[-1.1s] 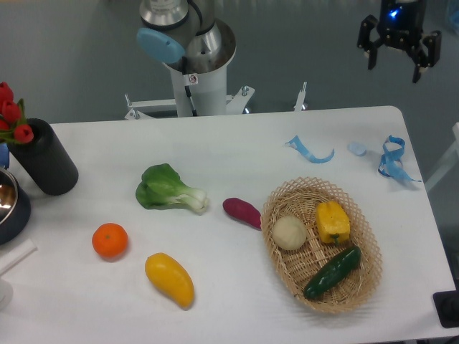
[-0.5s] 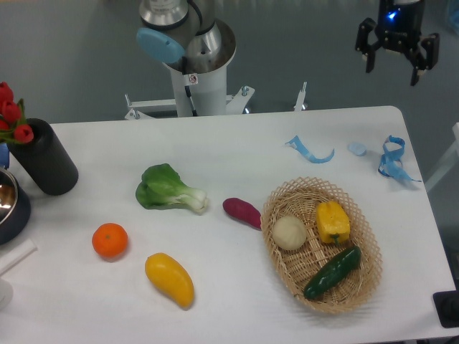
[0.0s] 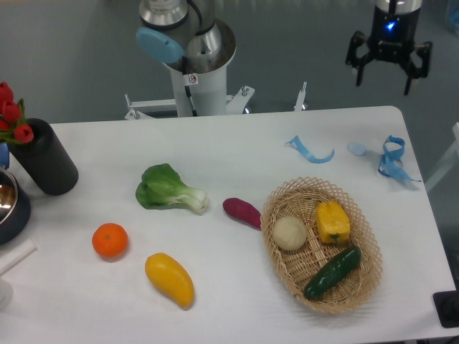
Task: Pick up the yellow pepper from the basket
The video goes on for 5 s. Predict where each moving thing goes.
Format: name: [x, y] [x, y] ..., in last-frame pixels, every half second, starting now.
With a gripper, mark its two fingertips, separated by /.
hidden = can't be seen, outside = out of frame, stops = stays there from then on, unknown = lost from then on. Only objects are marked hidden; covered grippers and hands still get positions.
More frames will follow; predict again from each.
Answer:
yellow bell pepper: [333, 221] [333, 221] [333, 221] [333, 221] [333, 221] [333, 221] [333, 222] [334, 222] [335, 223] [344, 219] [367, 202]
gripper: [405, 89]/[361, 82] [382, 120]/[339, 112] [383, 153]/[341, 153] [375, 188]/[335, 191] [364, 213]/[325, 216] [359, 214]/[320, 215] [359, 215]/[320, 216] [359, 217]/[320, 218] [350, 220]/[326, 220] [350, 221]/[330, 221] [384, 203]/[360, 202]

